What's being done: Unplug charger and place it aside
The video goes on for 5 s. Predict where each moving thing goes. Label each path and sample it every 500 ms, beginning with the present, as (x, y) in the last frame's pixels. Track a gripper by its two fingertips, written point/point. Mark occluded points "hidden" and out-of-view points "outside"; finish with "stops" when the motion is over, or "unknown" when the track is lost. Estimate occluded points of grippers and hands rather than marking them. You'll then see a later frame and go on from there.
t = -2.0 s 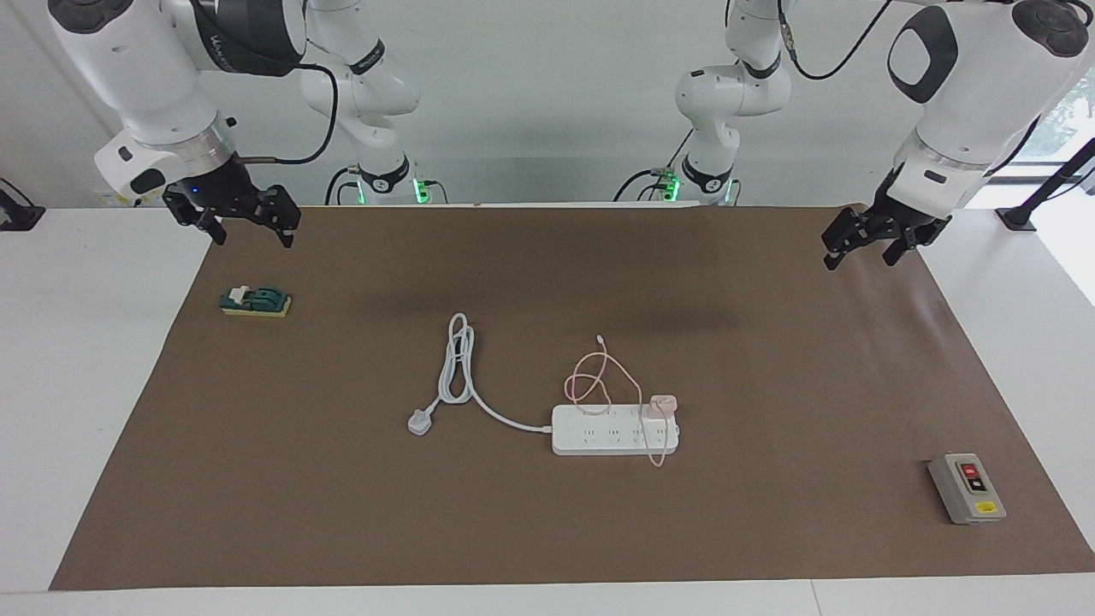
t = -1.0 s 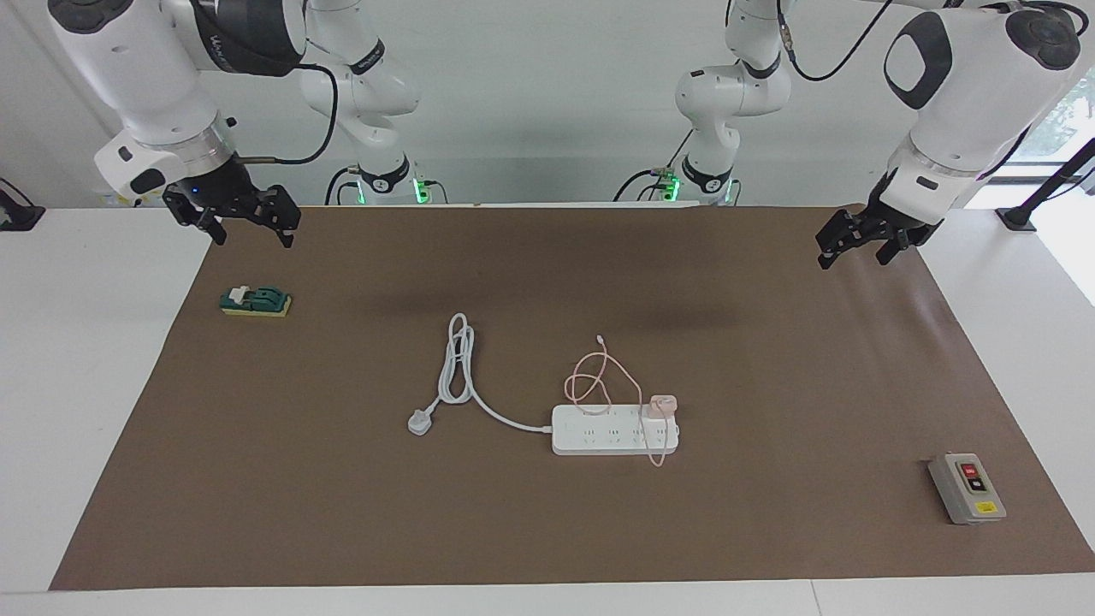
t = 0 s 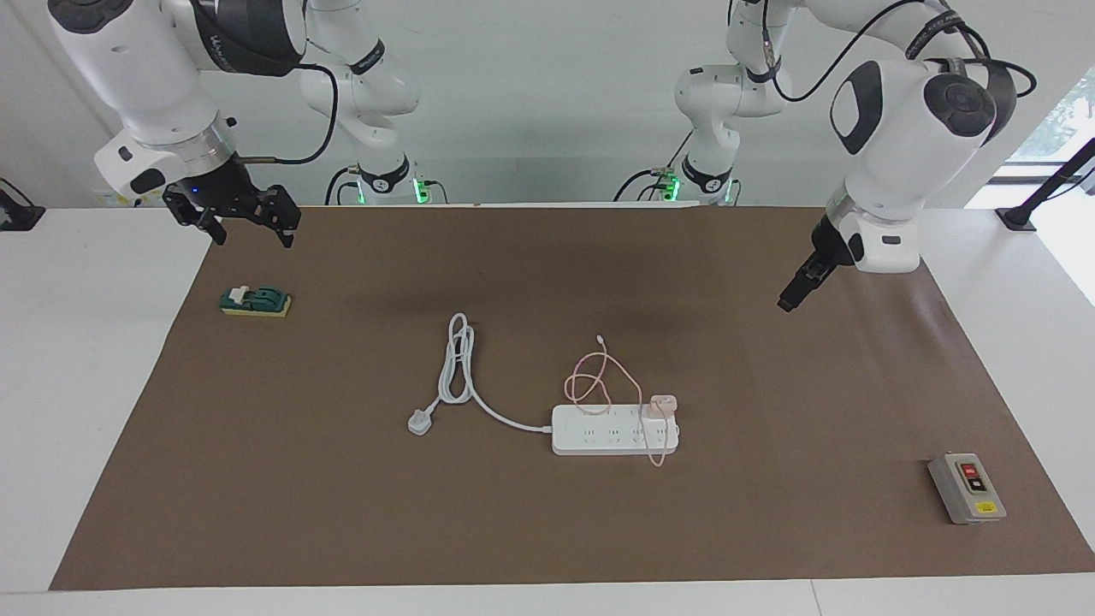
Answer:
robot's left gripper: (780, 320)/(804, 284) (782, 381)/(787, 332) (726, 430)/(721, 380) (698, 438)/(691, 390) (681, 432)/(675, 385) (675, 429)/(668, 384) (675, 430)/(667, 384) (669, 429)/(663, 387) (668, 427)/(662, 390) stops
robot's right gripper: (224, 239)/(287, 242) (224, 239)/(287, 242) (219, 239)/(281, 242) (219, 239)/(281, 242) (230, 247)/(291, 254) (288, 236)/(332, 263) (321, 237)/(345, 273) (391, 265)/(397, 309) (466, 313)/(463, 362) (509, 350)/(514, 401) (546, 372)/(557, 420)

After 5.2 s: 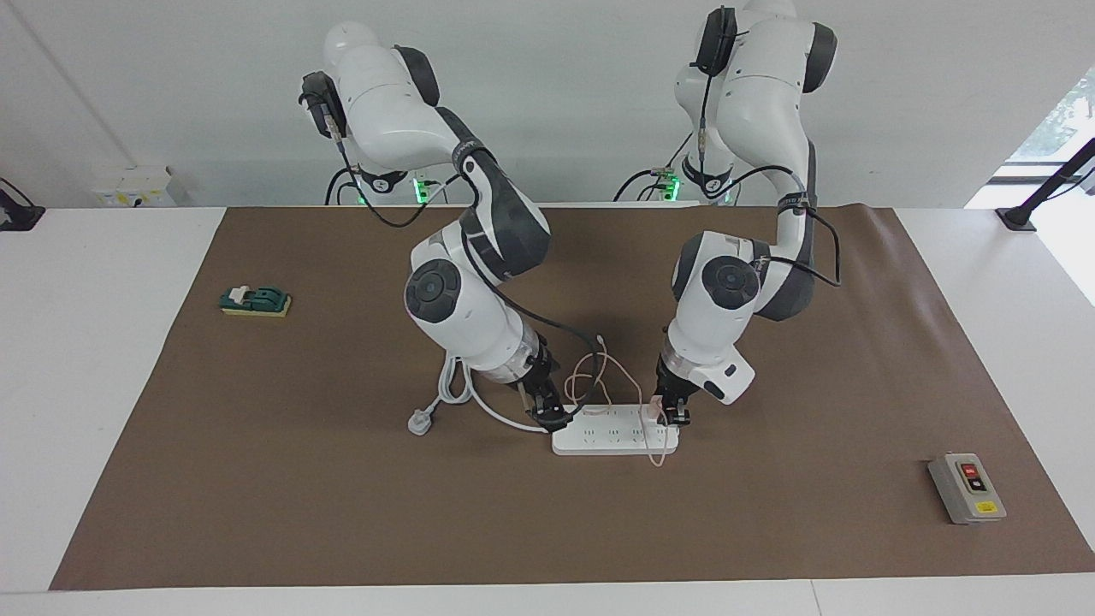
robot's right gripper: (555, 372)/(567, 419) (572, 381)/(584, 426) (581, 394)/(589, 439) (572, 398)/(580, 443) (571, 401)/(579, 446) (570, 404)/(578, 448) stops

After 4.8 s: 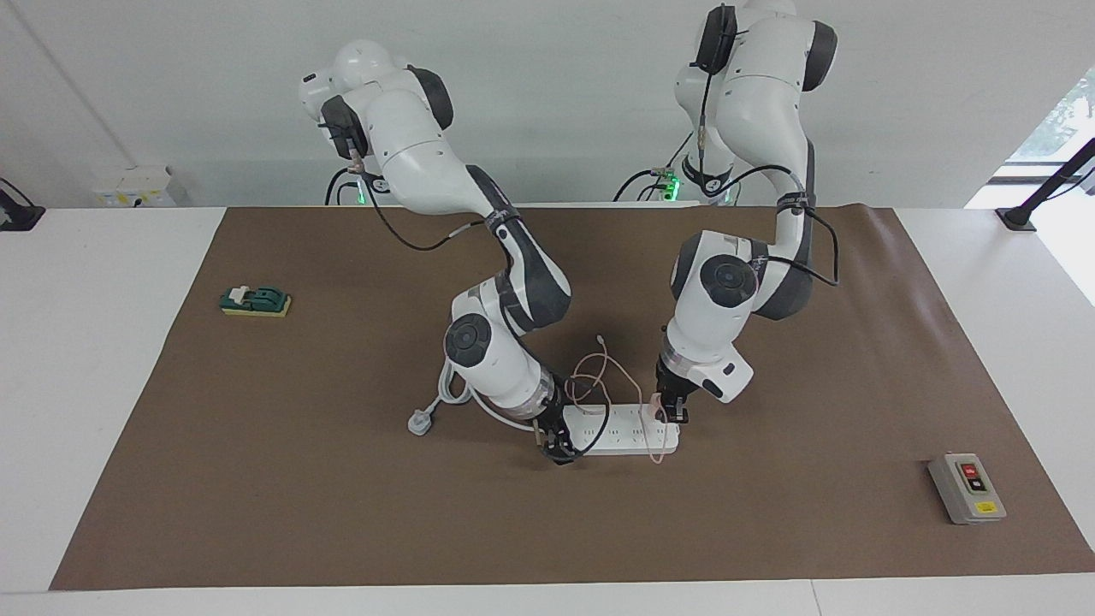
pink charger with cable: (664, 404) (745, 378) (859, 343) (901, 331) (836, 339) (826, 338) (797, 359) stops
robot's left gripper: (664, 417)/(662, 403) (739, 399)/(736, 382) (861, 355)/(859, 339) (910, 338)/(912, 324) (838, 347)/(844, 336) (832, 345)/(845, 327) (862, 338)/(884, 309) (829, 304)/(870, 283) (829, 231)/(880, 217) (838, 229)/(892, 222) (825, 230)/(880, 225)
robot's right gripper: (569, 411)/(575, 454) (569, 411)/(575, 454) (565, 398)/(572, 444) (517, 361)/(525, 411) (420, 329)/(449, 368) (333, 294)/(379, 318) (289, 257)/(349, 266) (265, 257)/(326, 256) stops

